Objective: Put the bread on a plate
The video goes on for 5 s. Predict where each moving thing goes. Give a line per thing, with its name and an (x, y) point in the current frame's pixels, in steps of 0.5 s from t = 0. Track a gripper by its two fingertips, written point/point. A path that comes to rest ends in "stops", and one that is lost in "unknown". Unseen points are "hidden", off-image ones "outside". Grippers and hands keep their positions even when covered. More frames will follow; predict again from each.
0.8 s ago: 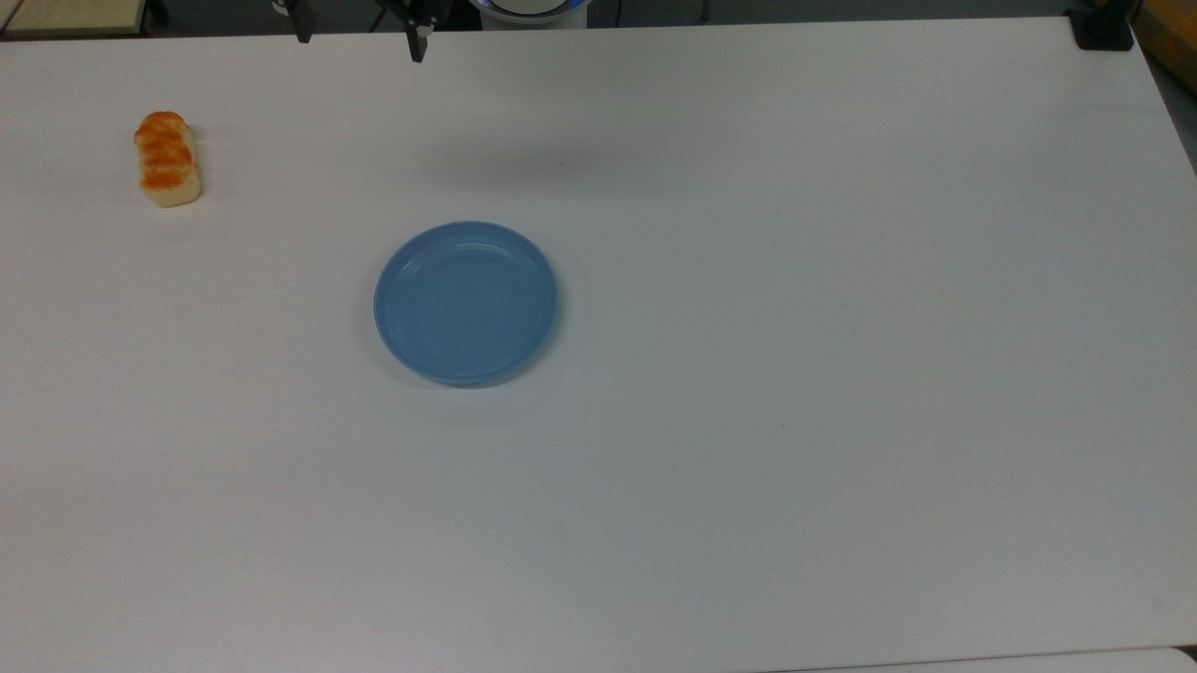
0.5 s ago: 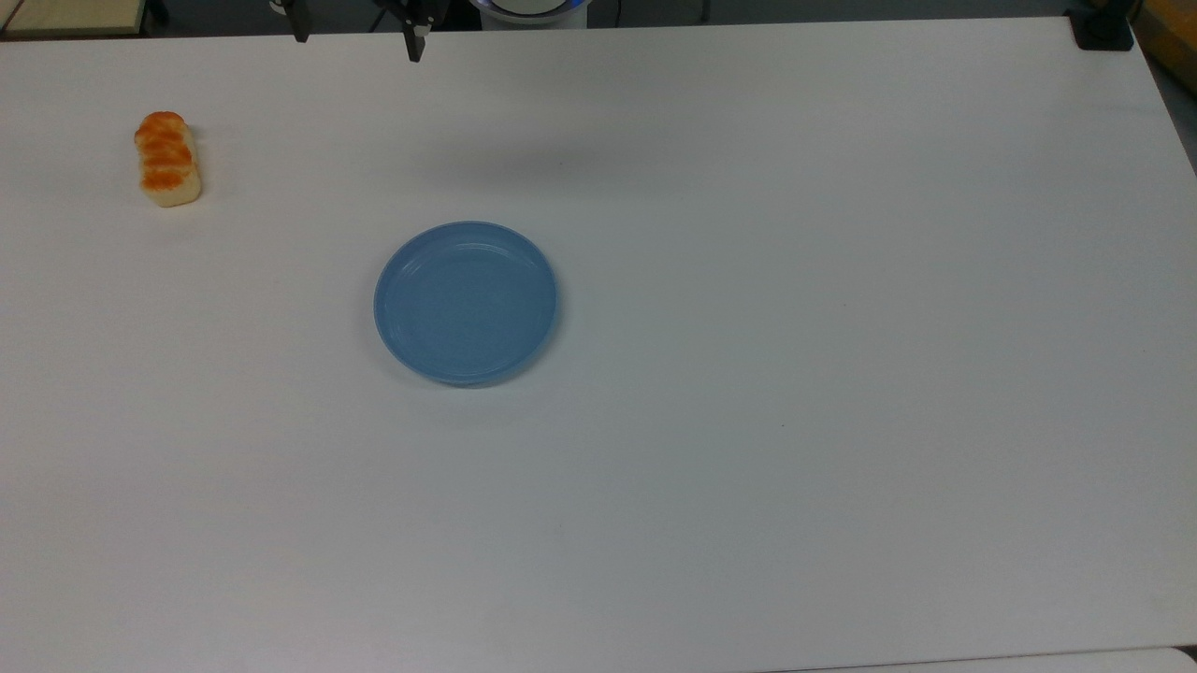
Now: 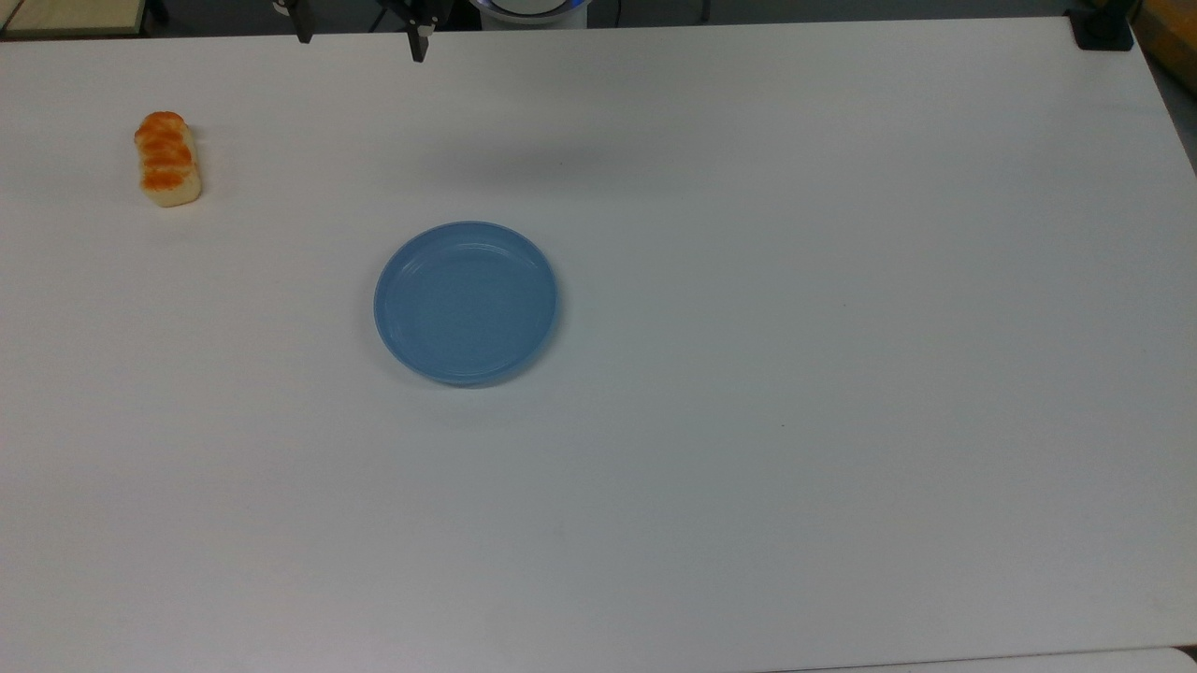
gripper: (316, 39)/(415, 56) (318, 41)/(418, 56) (318, 43)/(419, 56) (324, 45)/(424, 57) (306, 15)/(404, 10) (221, 16)/(312, 13) (178, 53)/(262, 42) (153, 127)/(234, 121) (116, 131)/(197, 131) (127, 152)/(200, 152) (145, 159)/(182, 159)

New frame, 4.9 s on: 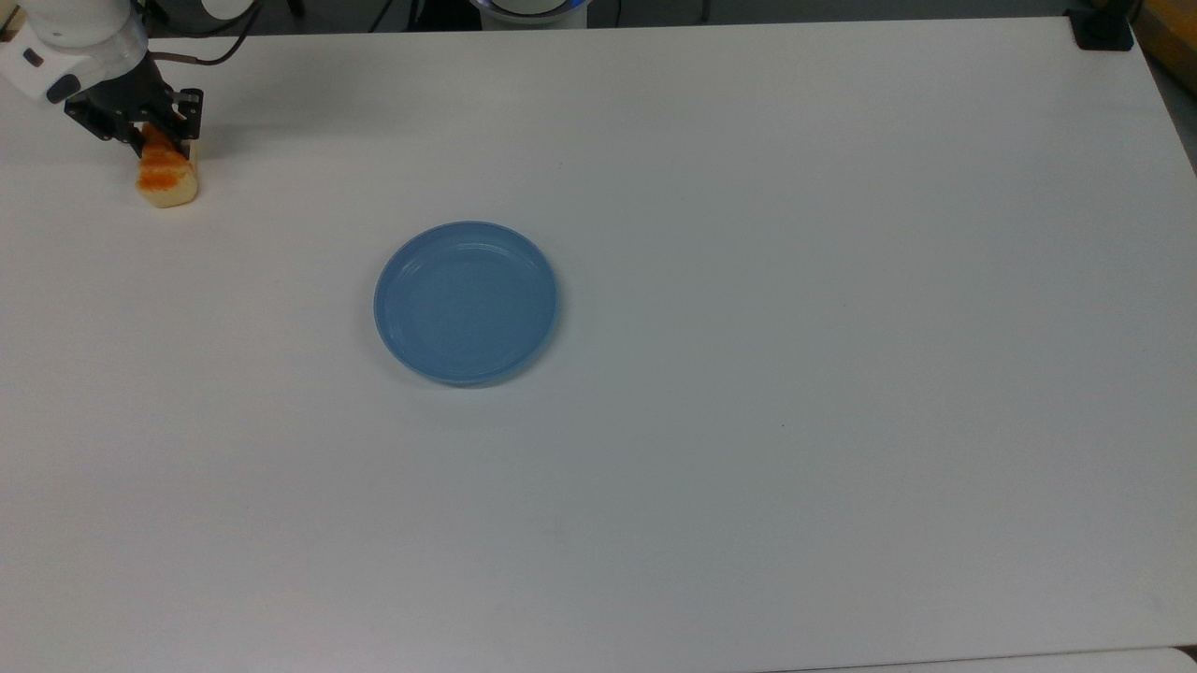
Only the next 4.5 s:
golden bread roll: (167, 161) (239, 170) (321, 183) (425, 216) (444, 268) (448, 304) (462, 306) stops
gripper: (146, 159)/(183, 159) (189, 151)/(227, 150) (297, 165)/(334, 169) (405, 200)/(442, 206) (420, 258)/(454, 264) (424, 292)/(458, 300) (432, 291)/(482, 303) (411, 270)/(488, 291) (337, 102)/(428, 136) outside

